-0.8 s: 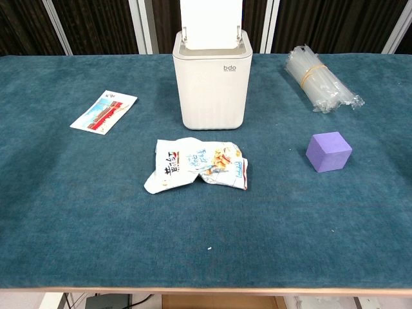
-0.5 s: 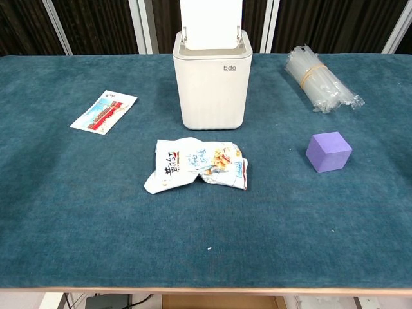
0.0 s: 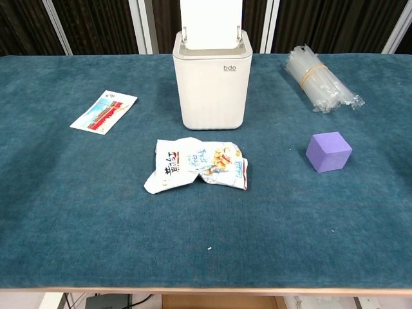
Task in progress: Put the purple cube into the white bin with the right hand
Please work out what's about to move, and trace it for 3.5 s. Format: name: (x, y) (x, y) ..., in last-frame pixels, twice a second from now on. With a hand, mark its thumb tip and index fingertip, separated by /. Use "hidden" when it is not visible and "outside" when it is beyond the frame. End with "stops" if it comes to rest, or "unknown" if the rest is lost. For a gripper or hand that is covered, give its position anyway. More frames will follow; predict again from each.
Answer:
purple cube: (328, 152) (328, 152) (328, 152) (325, 145) (337, 77) hidden (218, 44) hidden
right robot hand: outside outside (387, 153)/(340, 113) (341, 154)/(306, 118) (342, 85)/(321, 57) outside (234, 31)/(209, 0) (251, 37)/(225, 0)

